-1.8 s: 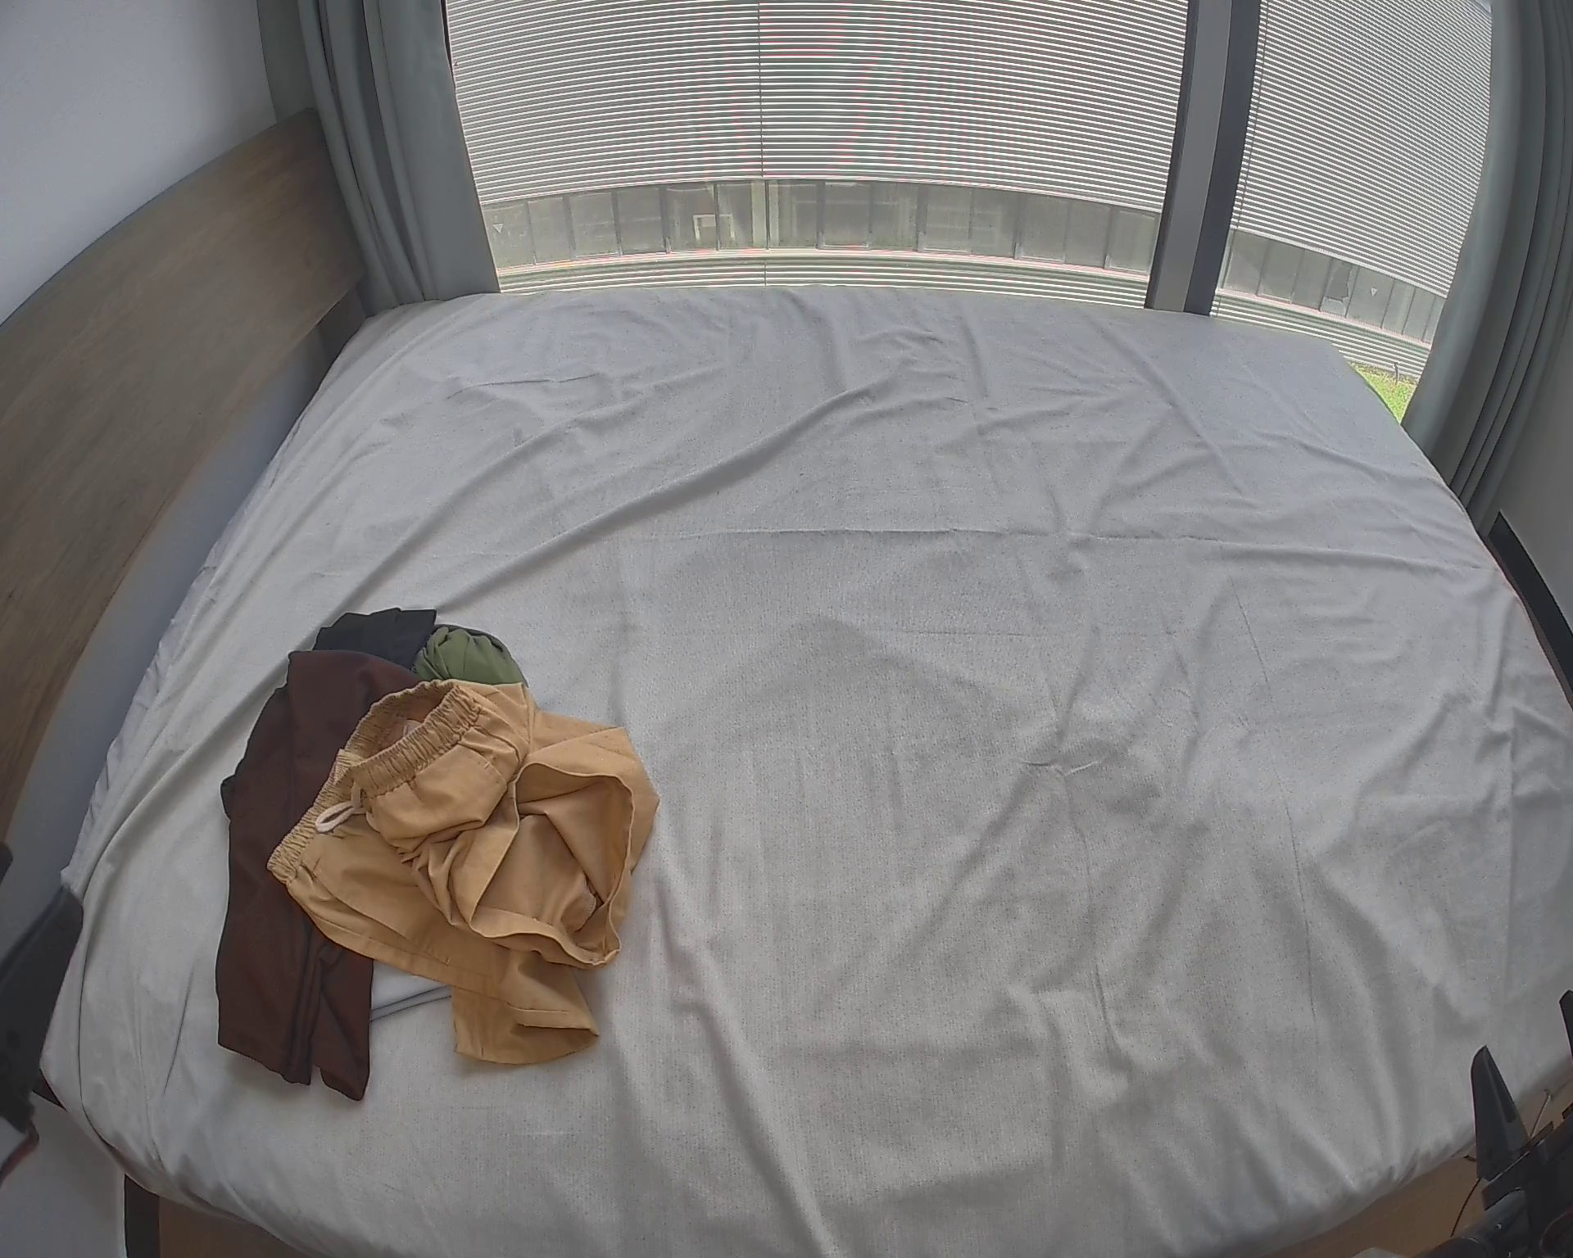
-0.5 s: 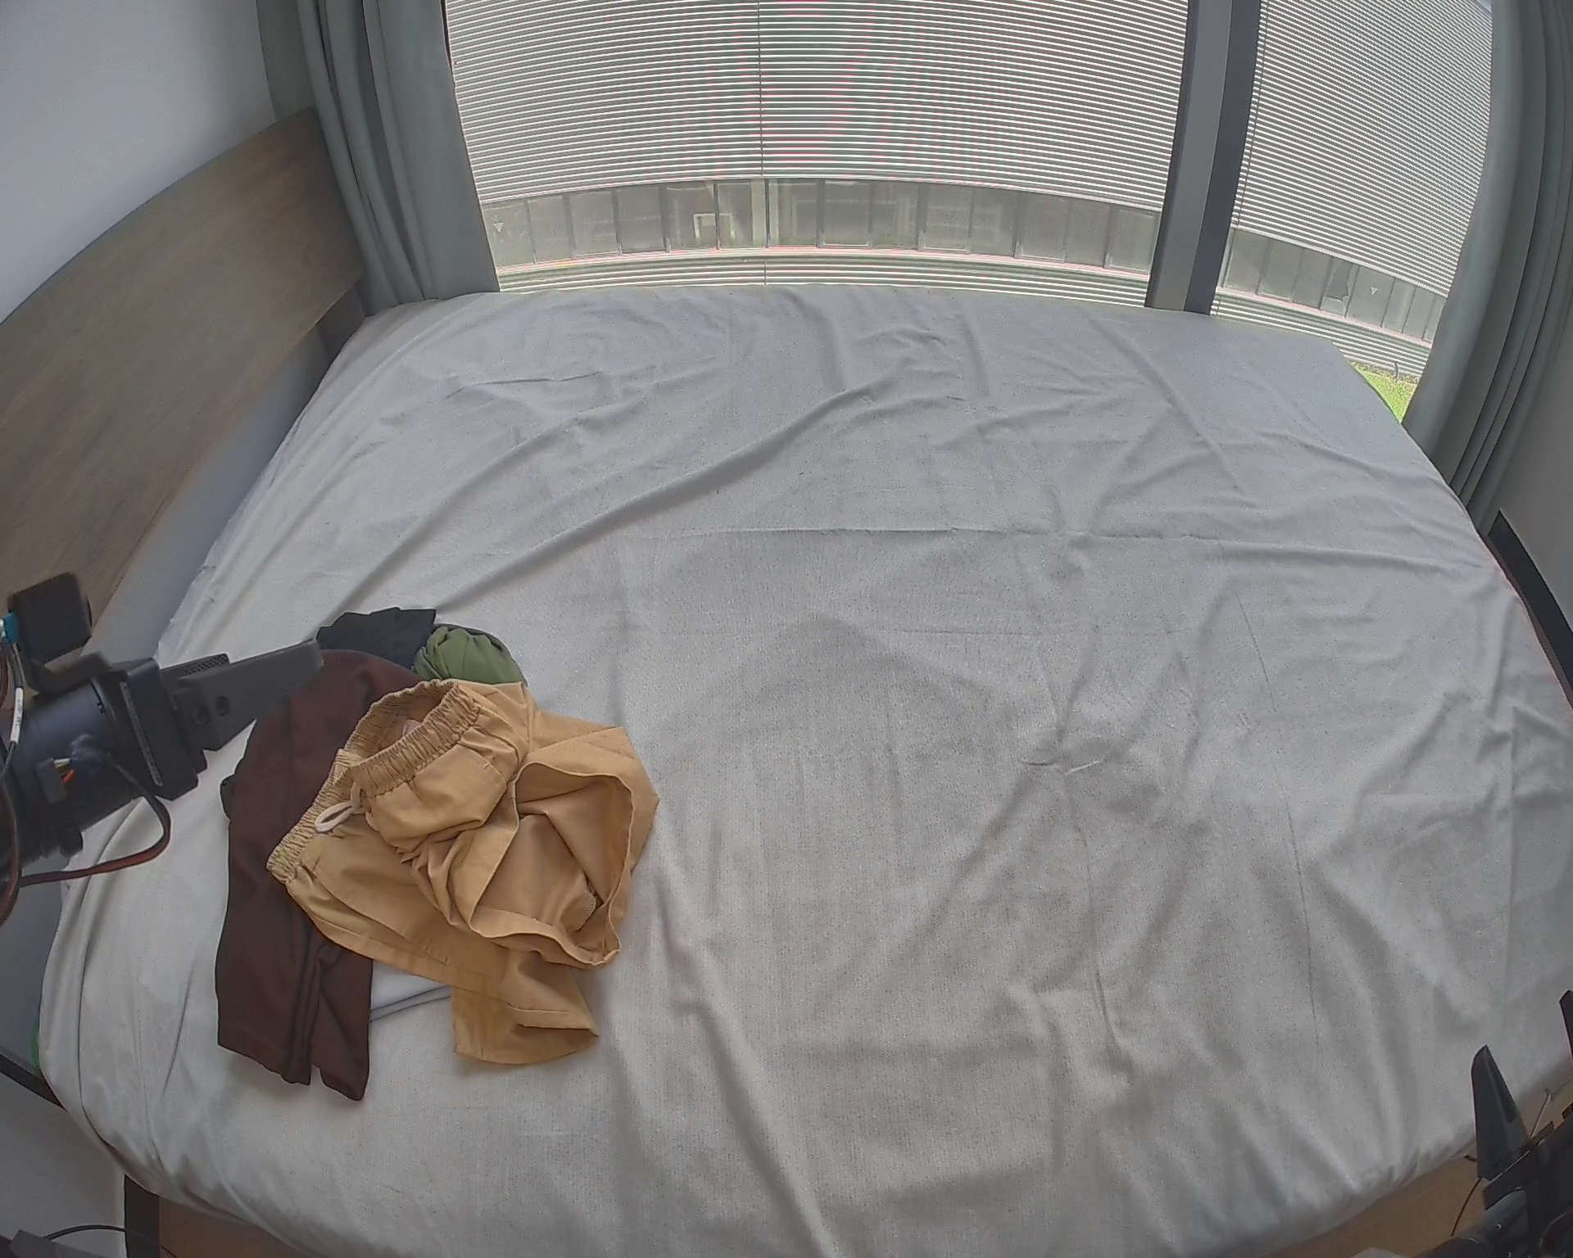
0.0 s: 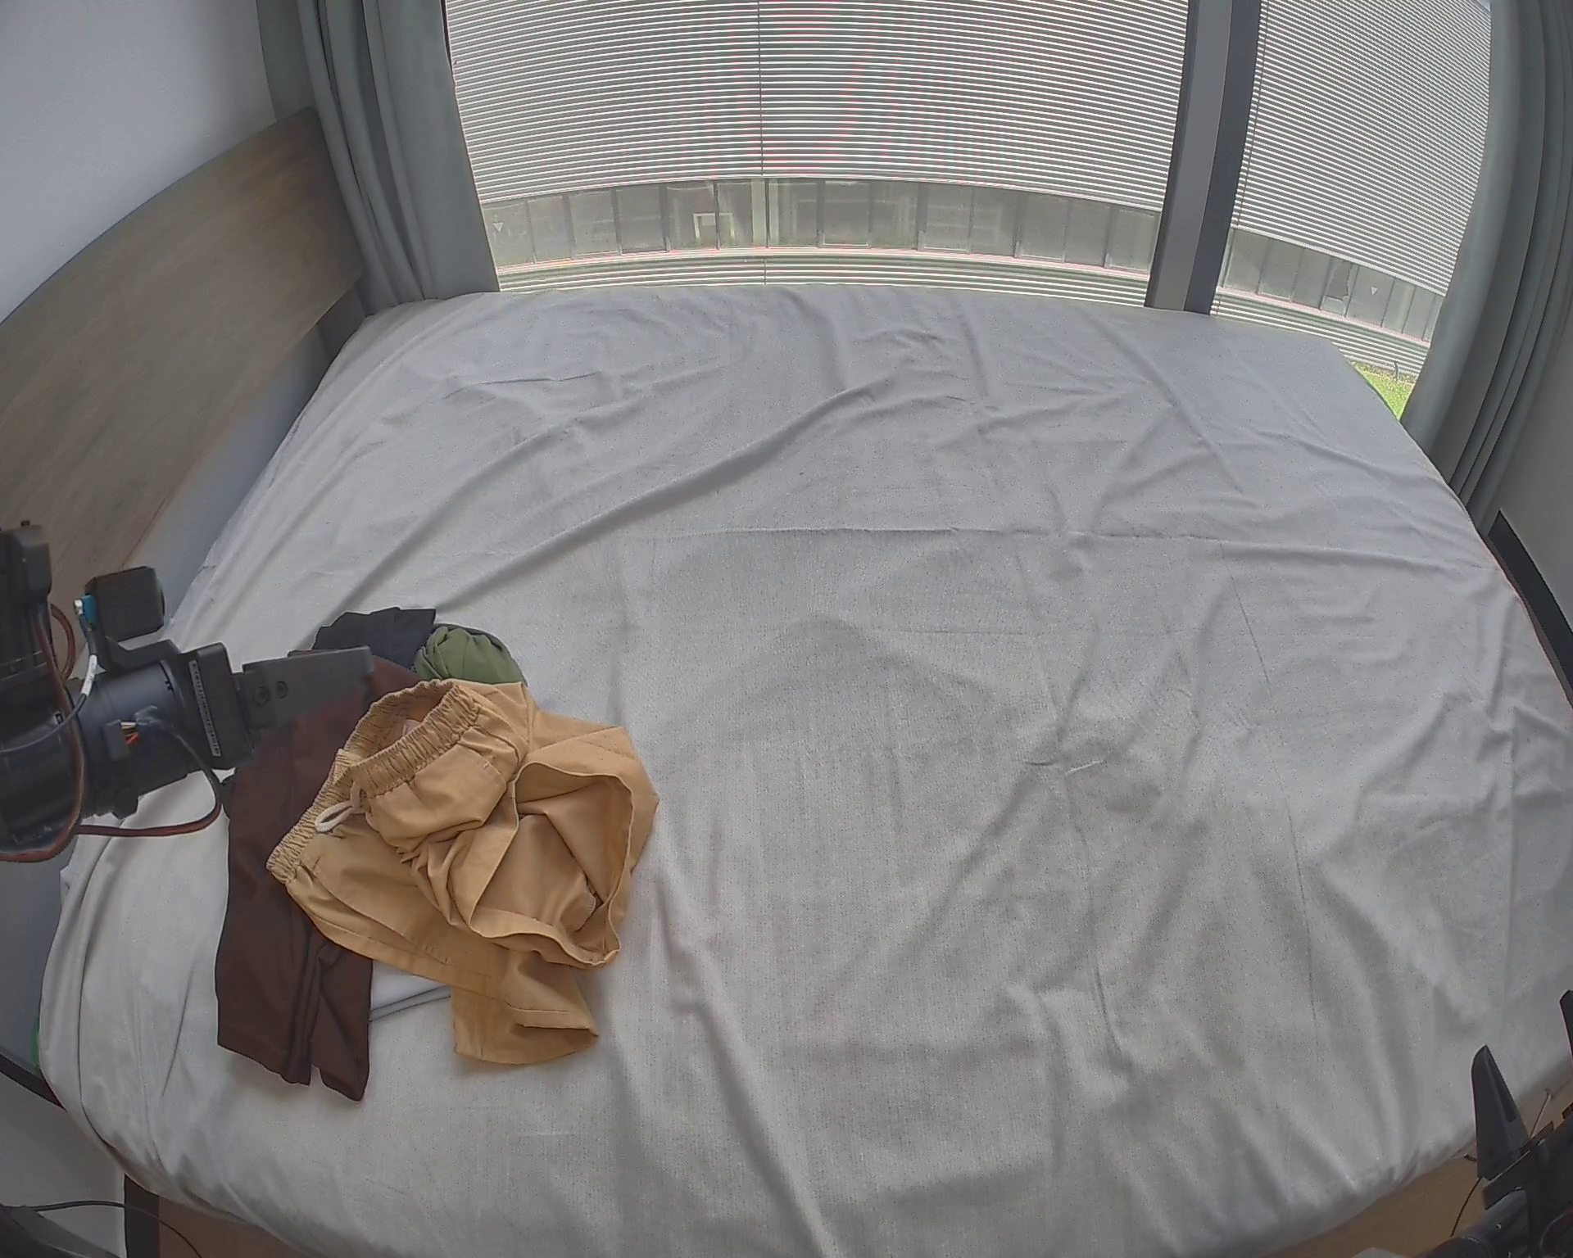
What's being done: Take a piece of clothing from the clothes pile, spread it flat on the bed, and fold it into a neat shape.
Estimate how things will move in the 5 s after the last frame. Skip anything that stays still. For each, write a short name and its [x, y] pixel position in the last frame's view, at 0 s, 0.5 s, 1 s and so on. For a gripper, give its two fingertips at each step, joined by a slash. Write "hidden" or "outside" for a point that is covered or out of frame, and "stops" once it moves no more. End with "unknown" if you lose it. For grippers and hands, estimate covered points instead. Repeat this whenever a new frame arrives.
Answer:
robot's left gripper: [279, 669]/[359, 655] [324, 678]/[405, 662] [369, 691]/[451, 678] [414, 704]/[495, 693] [423, 699]/[502, 693] [443, 718]/[522, 715] [464, 719]/[505, 718] [487, 722]/[492, 722] [460, 711]/[464, 710] [436, 757]/[504, 749] [468, 762]/[480, 762]

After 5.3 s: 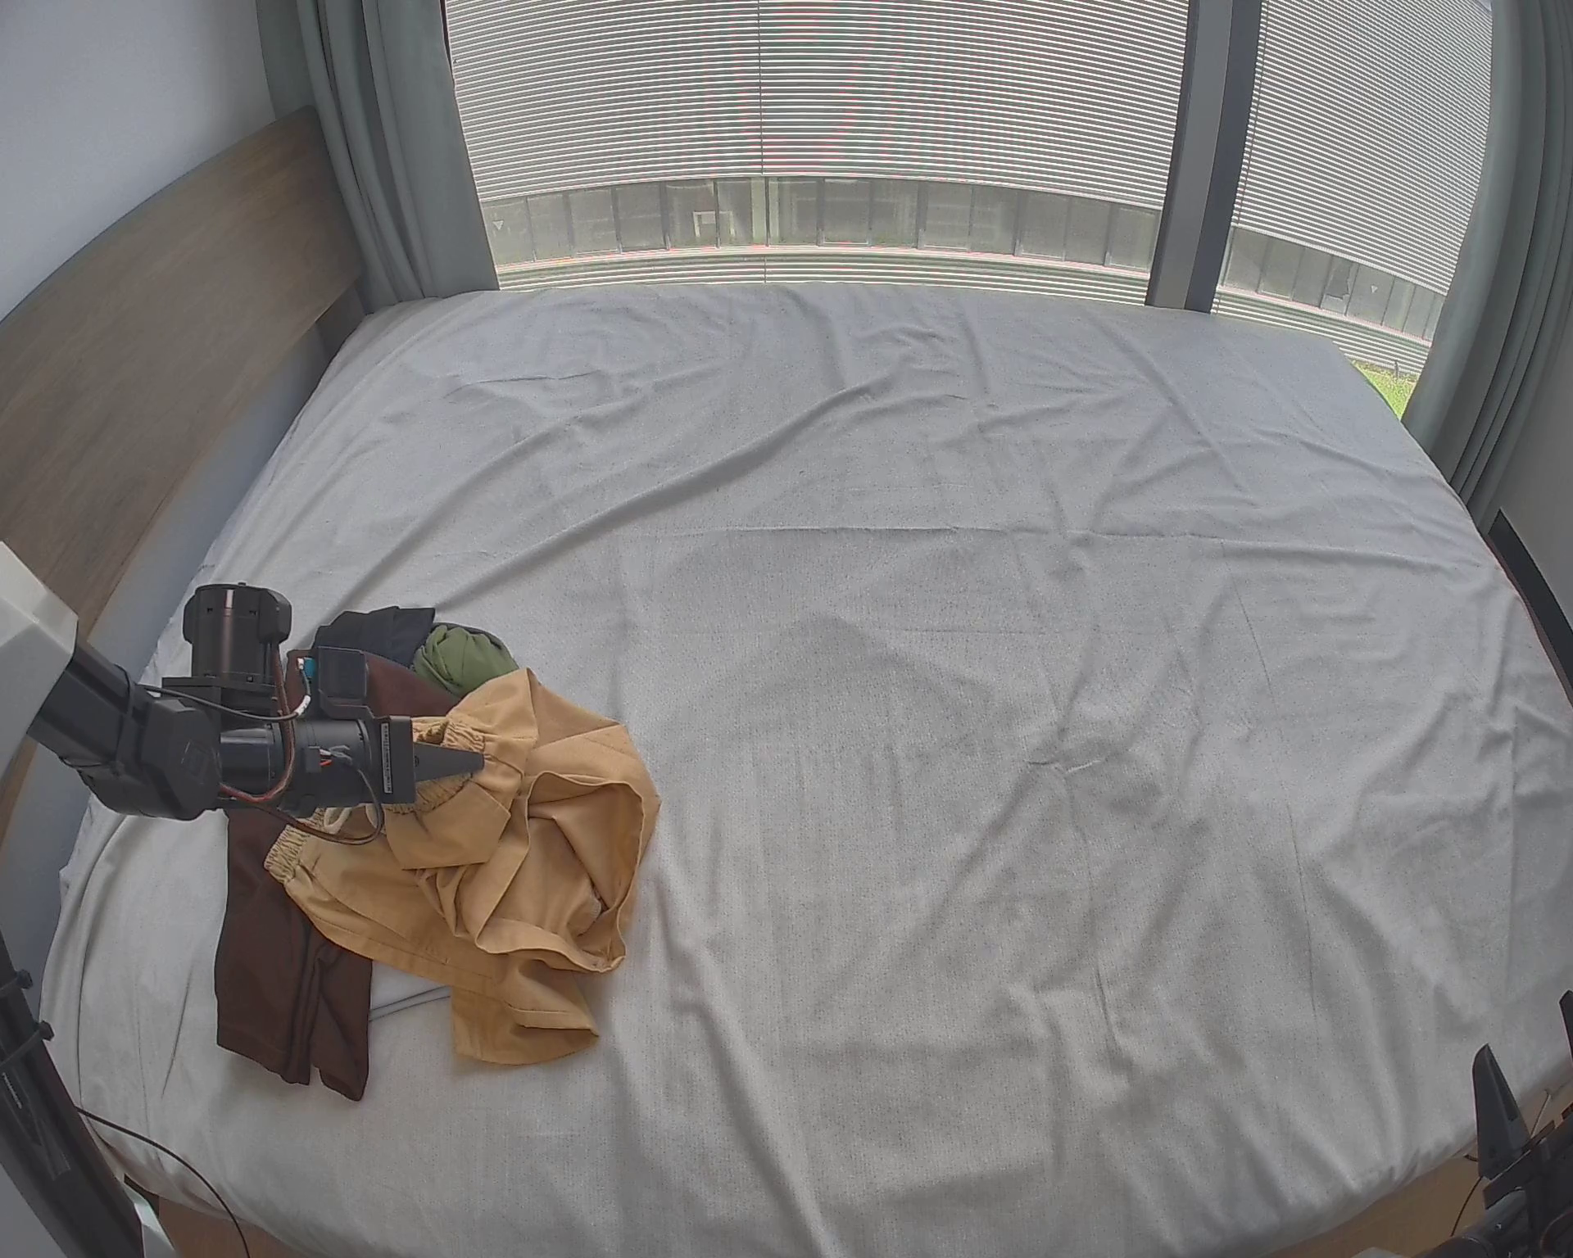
tan drawstring shorts: [482, 855] [487, 840] [492, 833] [521, 825] [584, 788] [641, 755] [685, 732] [731, 708] [779, 691] [824, 666] [812, 661]
robot's left gripper: [475, 759]/[479, 758] [456, 663]/[460, 663] [461, 641]/[464, 641] [491, 644]/[494, 643] [555, 503]/[558, 500] [625, 445]/[629, 441] [709, 345]/[713, 340] [779, 289]/[784, 283] [816, 267]/[821, 260] [863, 210]/[868, 203] [818, 238]/[823, 230]

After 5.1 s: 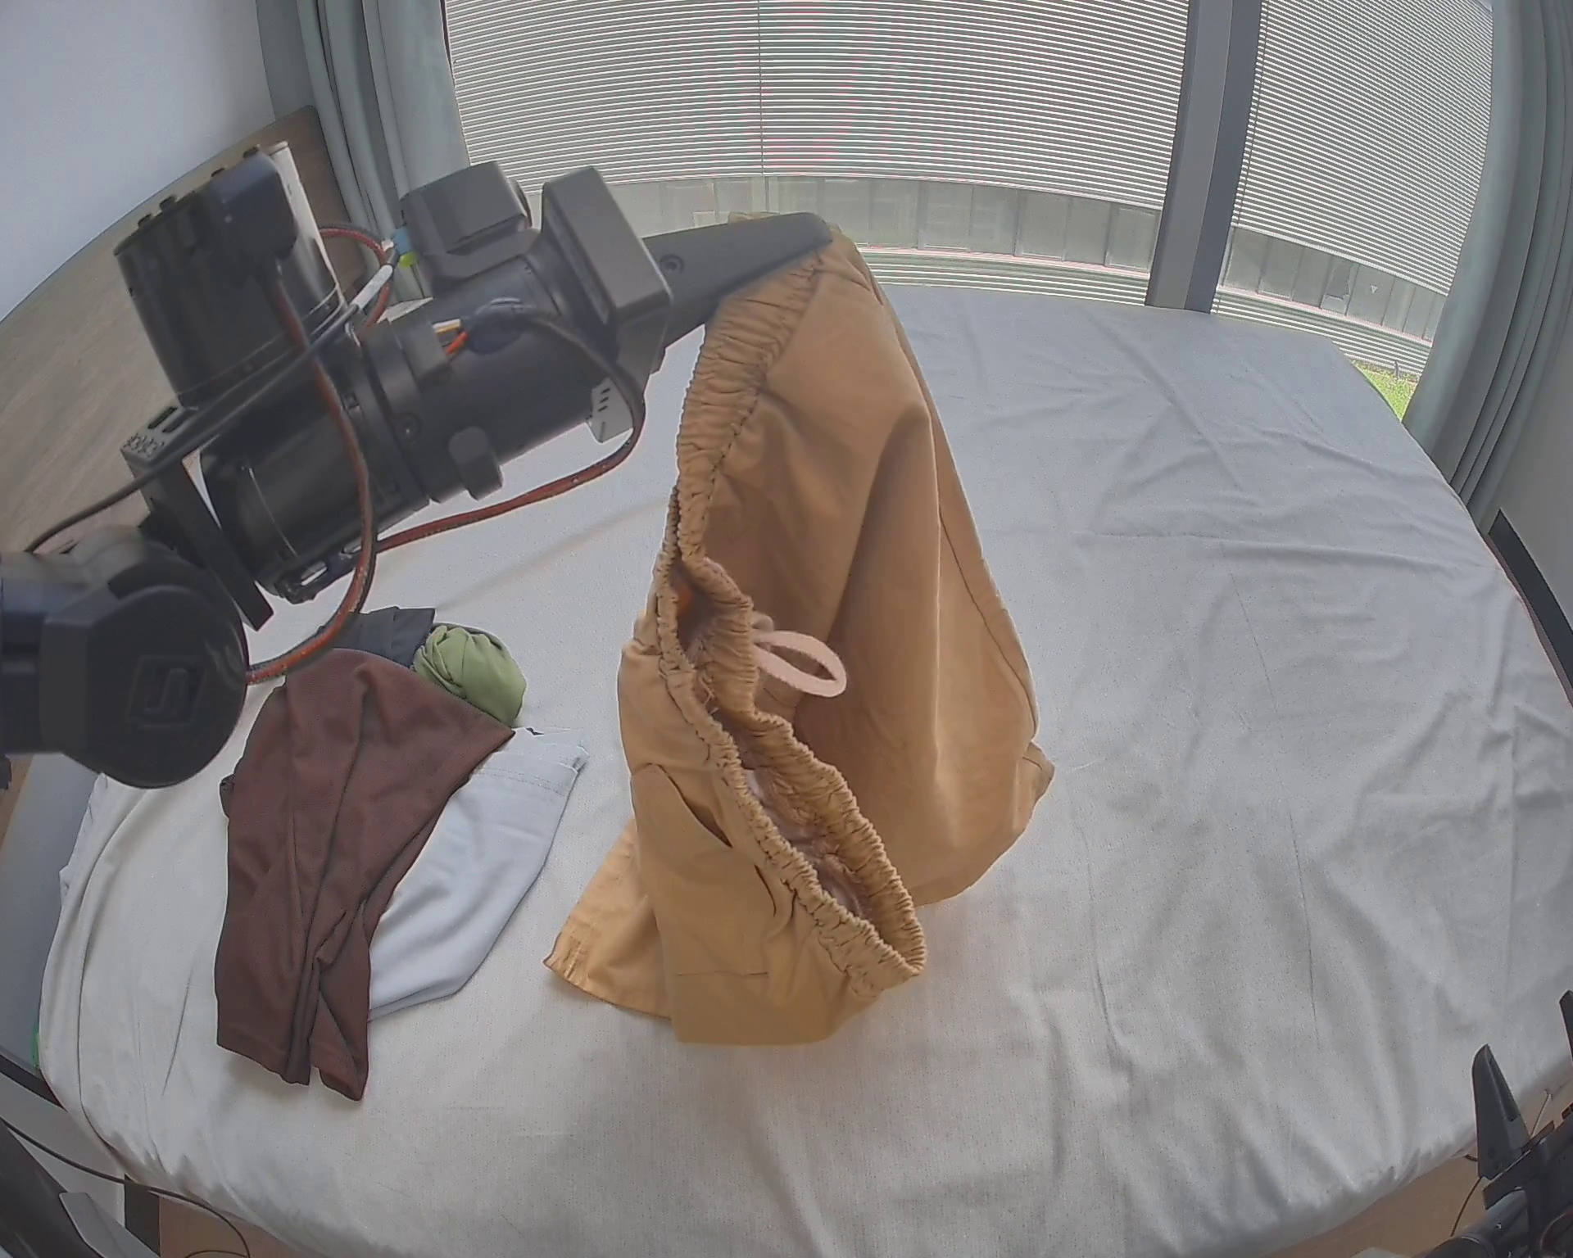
tan drawstring shorts: [806, 661] [772, 661] [759, 656] [747, 651] [741, 636] [743, 633] [744, 646] [742, 663] [740, 667] stops
robot's left gripper: [814, 231]/[818, 223] [726, 257]/[730, 250] [692, 294]/[695, 288] [675, 273]/[678, 266] [675, 221]/[677, 214] [683, 217]/[687, 210] [683, 243]/[686, 236] [679, 279]/[682, 272] [678, 284]/[681, 277] [669, 288]/[672, 281] [662, 288]/[665, 280]
robot's right gripper: [1490, 1041]/[1569, 991] [1489, 1043]/[1569, 990] [1488, 1043]/[1569, 990] [1570, 961]/outside [1492, 819]/[1525, 782] [1244, 759]/[1312, 749] [1093, 752]/[1176, 758] [1023, 761]/[1098, 787] [986, 787]/[1054, 809] [937, 769]/[992, 790] [931, 750]/[967, 765]

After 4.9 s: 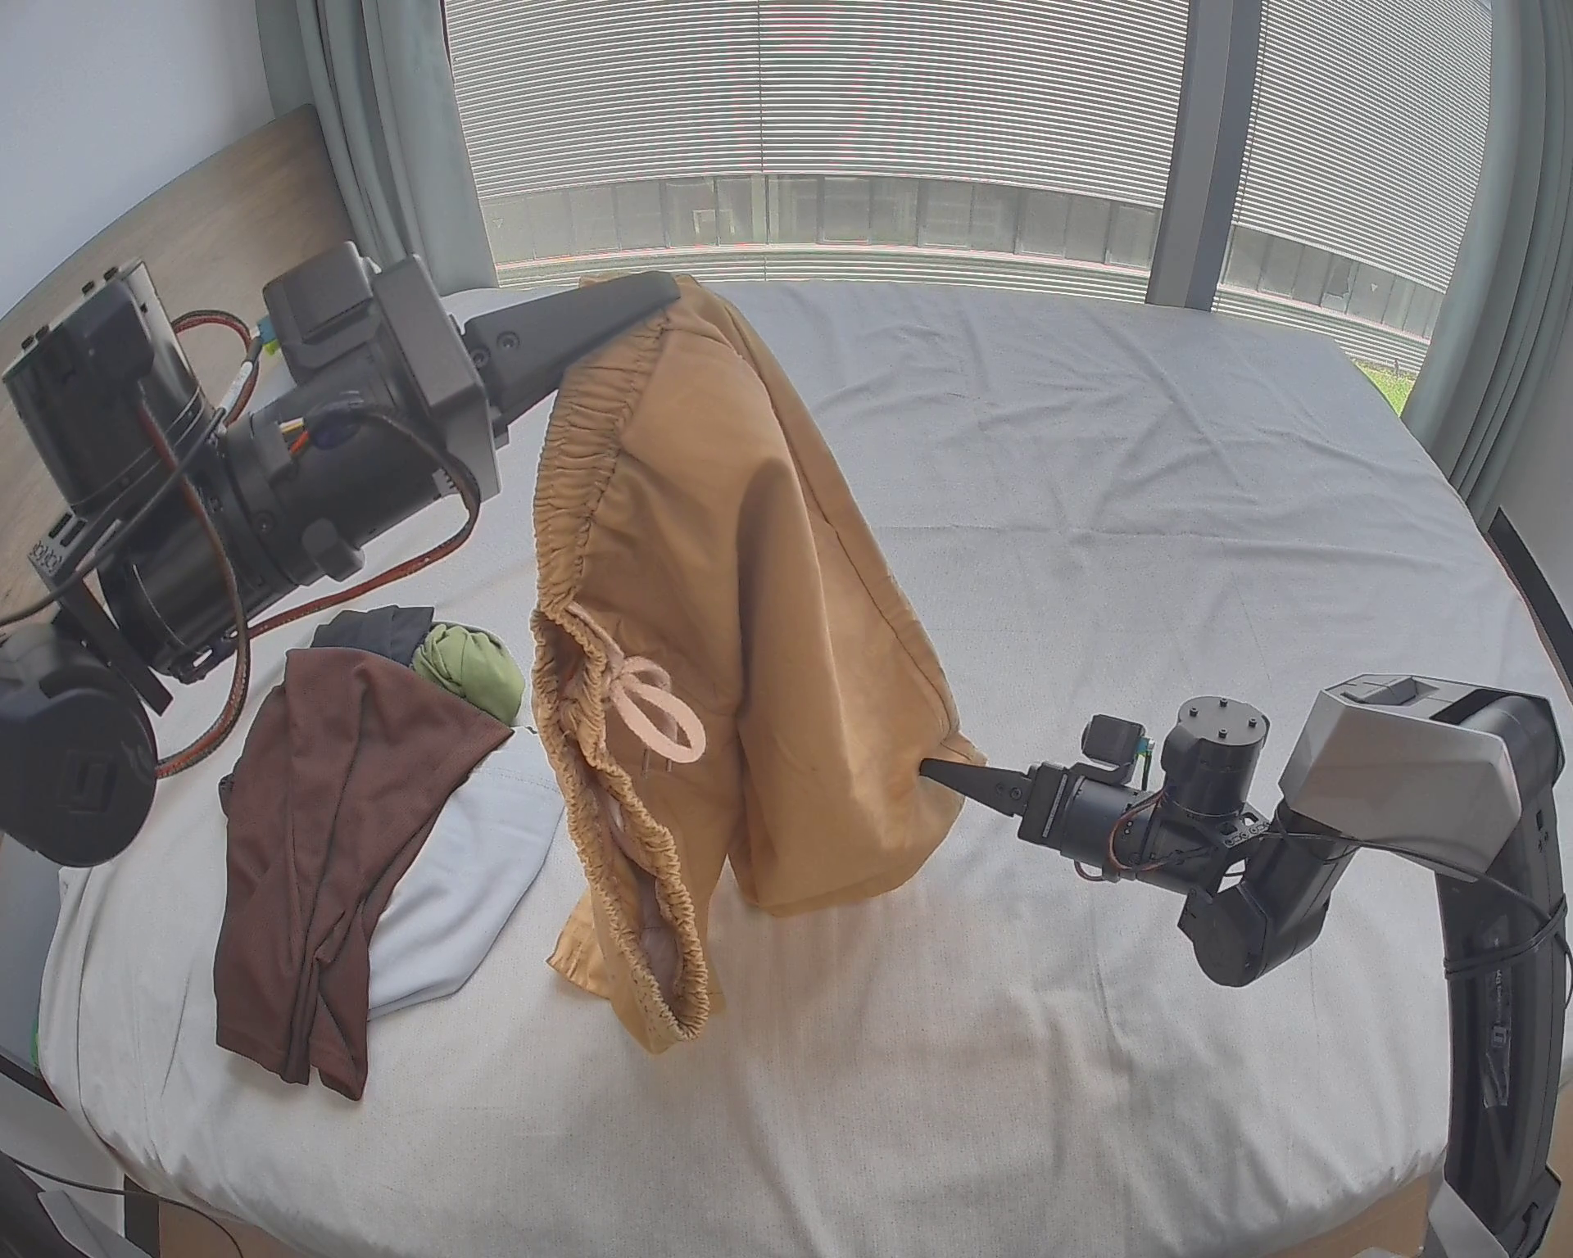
tan drawstring shorts: [730, 668] [725, 668] [729, 684] [734, 700] [738, 724] [741, 779] [744, 834] [740, 850] stops
robot's left gripper: [662, 286]/[665, 279] [656, 286]/[659, 279] [607, 314]/[609, 308] [560, 331]/[561, 324] [543, 432]/[544, 427] [551, 554]/[553, 550] [554, 656]/[556, 653] [556, 670]/[558, 667] stops
robot's right gripper: [927, 760]/[972, 776] [960, 766]/[962, 767] [1036, 755]/[1037, 756] [1142, 683]/[1143, 684] [1214, 639]/[1215, 641] [1163, 766]/[1165, 766] [1118, 860]/[1120, 861] [1097, 874]/[1102, 875] [1042, 859]/[1088, 871] [1048, 865]/[1098, 879] [1025, 926]/[1081, 933]

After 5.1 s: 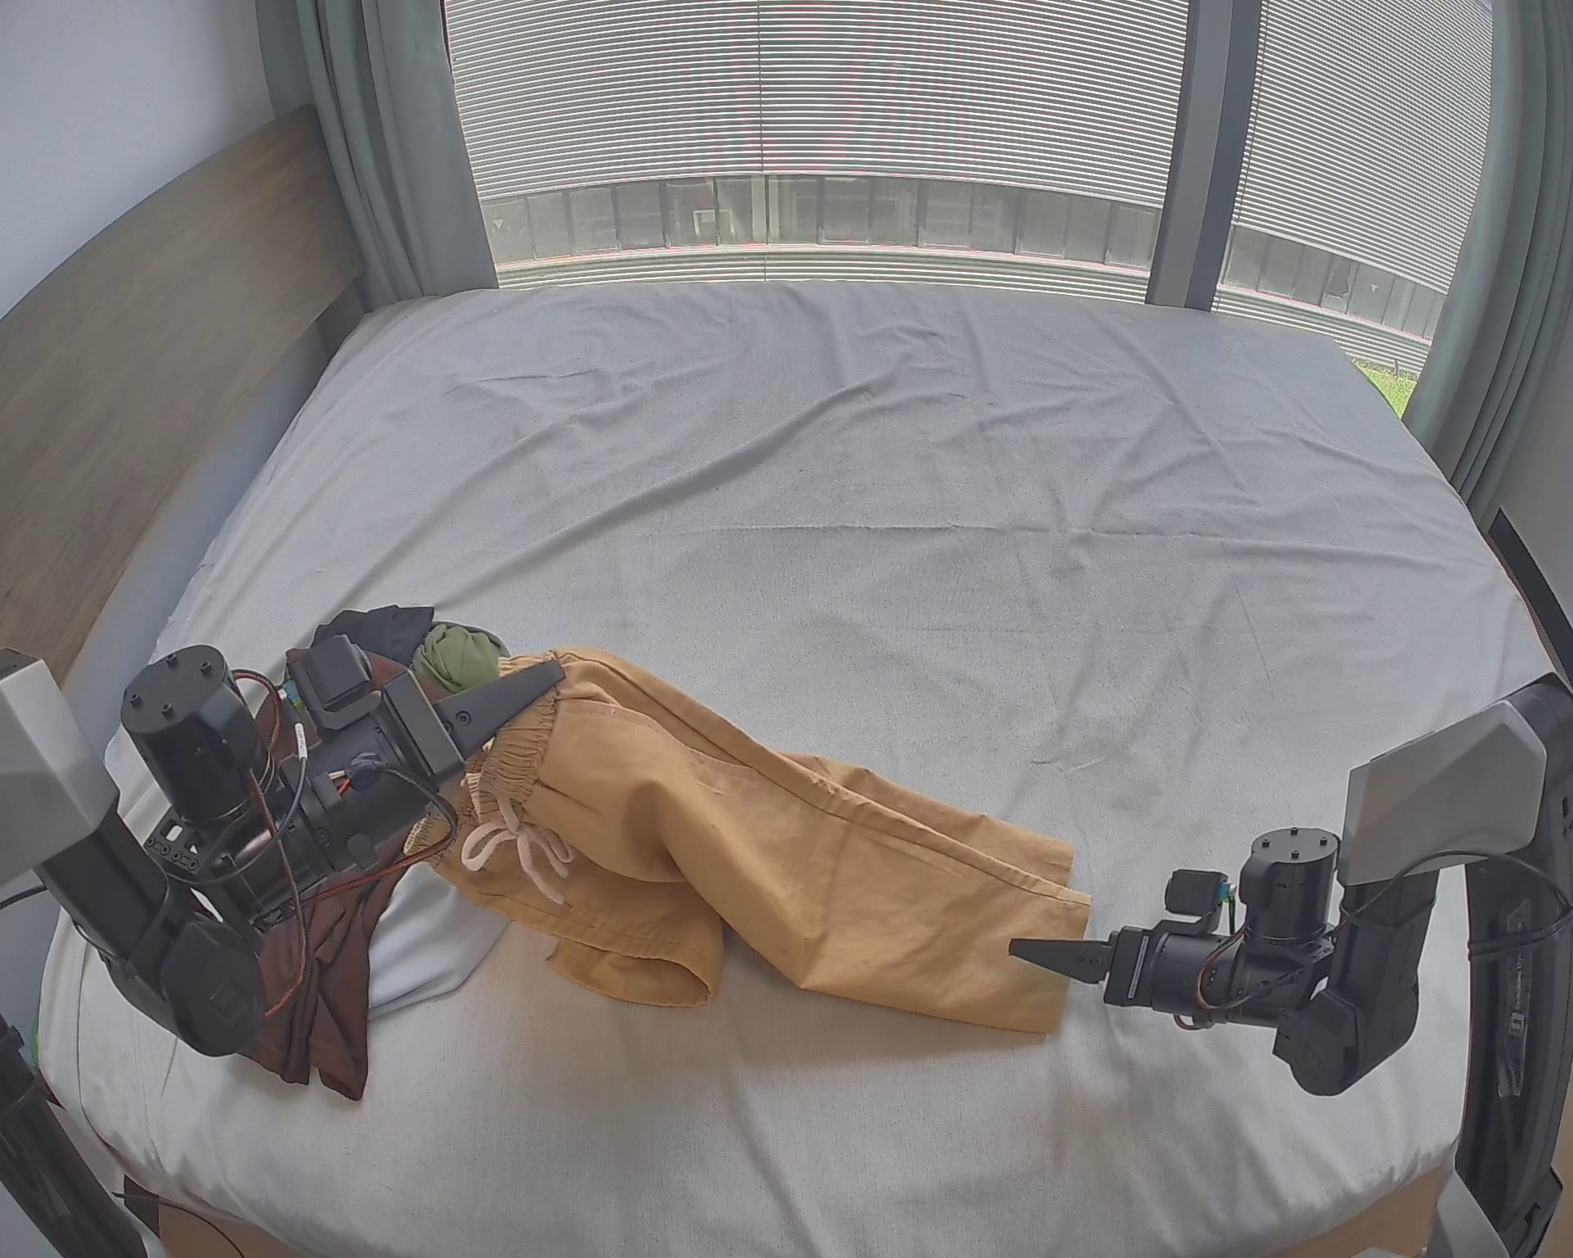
robot's right gripper: [1018, 936]/[1074, 941] [996, 934]/[1052, 935] [1000, 904]/[1058, 908] [1008, 893]/[1066, 899] [1001, 892]/[1059, 897] [985, 895]/[1043, 902] [964, 894]/[1019, 906] [975, 891]/[1010, 899] [1045, 861]/[1048, 861] [1043, 875]/[1045, 876] [978, 873]/[1026, 886]

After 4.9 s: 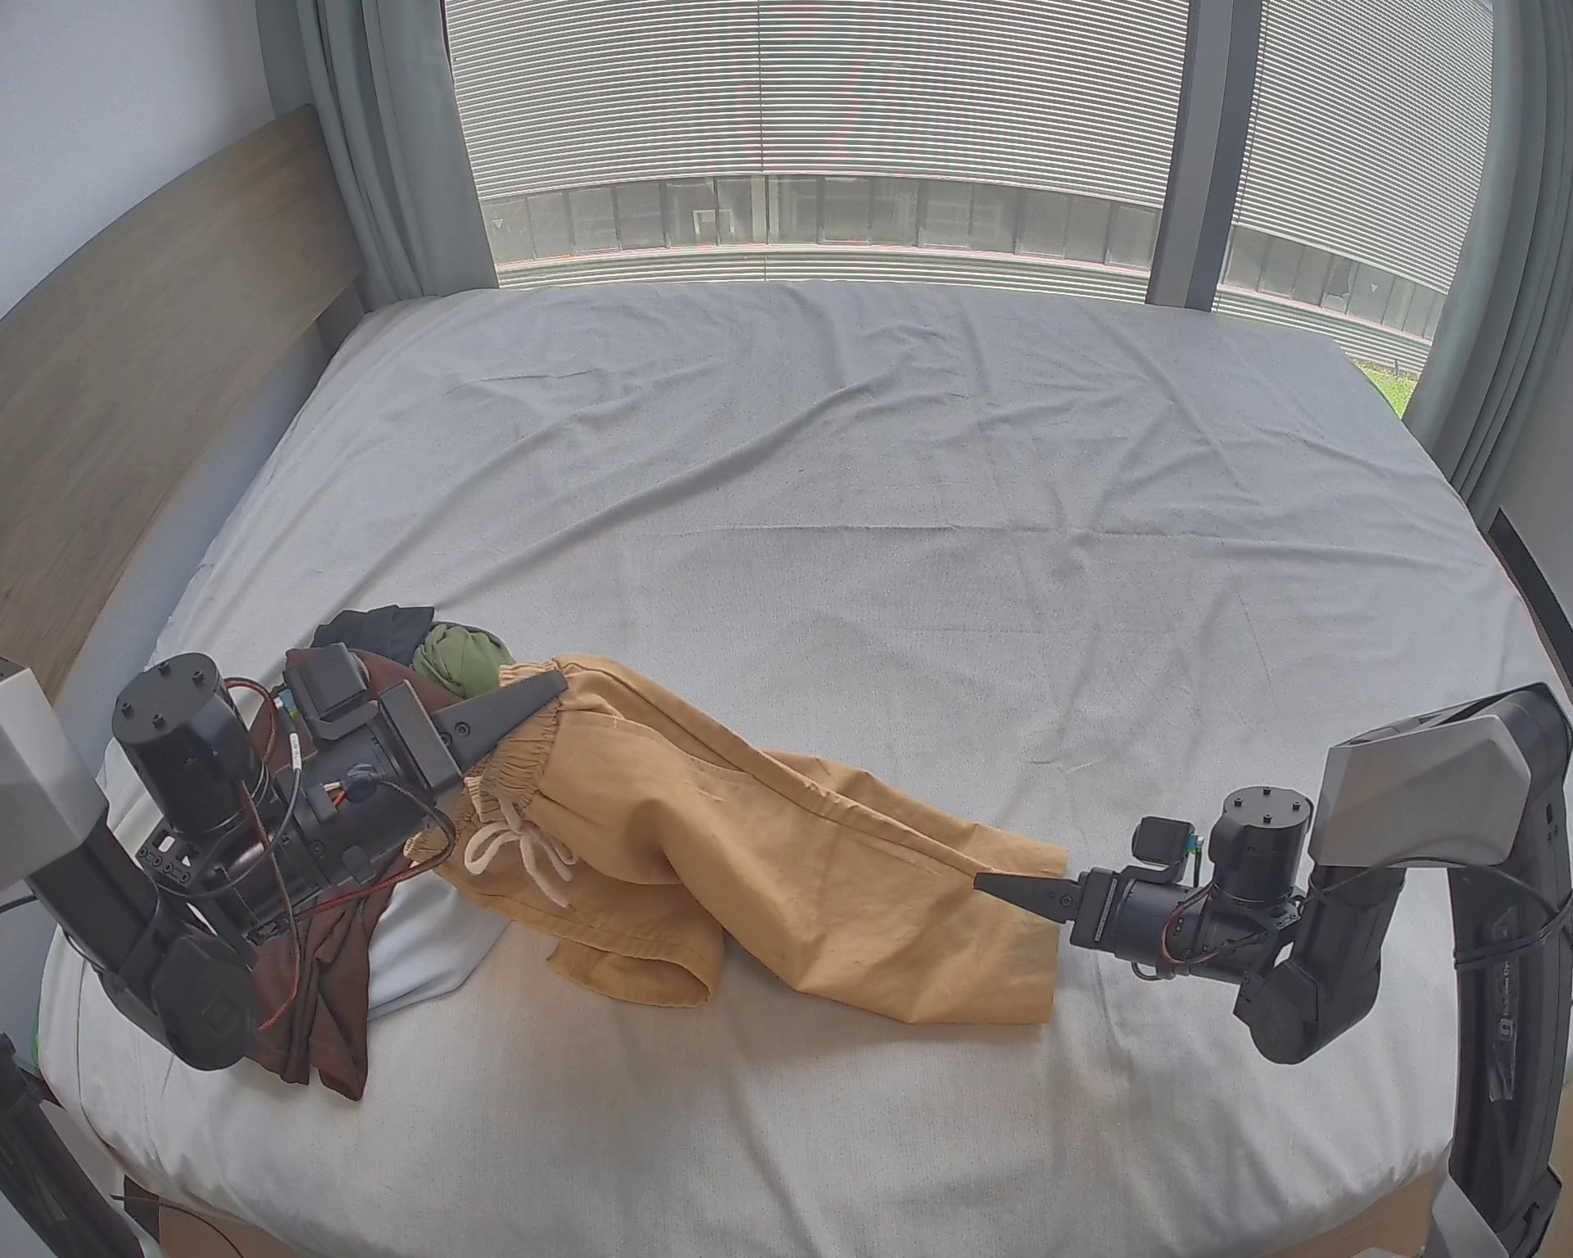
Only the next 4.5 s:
tan drawstring shorts: [730, 855] [729, 855] [728, 855] [727, 851] [724, 840] [728, 821] [740, 792] [752, 762] [766, 725] [788, 683]
robot's left gripper: [555, 682]/[557, 679] [555, 677]/[557, 674] [557, 672]/[558, 669] [556, 674]/[558, 671] [551, 666]/[553, 663] [523, 621]/[524, 617] [505, 585]/[507, 582] [499, 571]/[500, 567] [481, 530]/[482, 525] [449, 478]/[448, 473]
robot's right gripper: [981, 873]/[1028, 885] [969, 864]/[1016, 881] [948, 870]/[994, 888] [943, 876]/[975, 889] [970, 880]/[972, 881] [1037, 786]/[1039, 787] [1109, 701]/[1110, 703] [1145, 643]/[1146, 645] [1188, 574]/[1188, 576] [1249, 472]/[1249, 474]

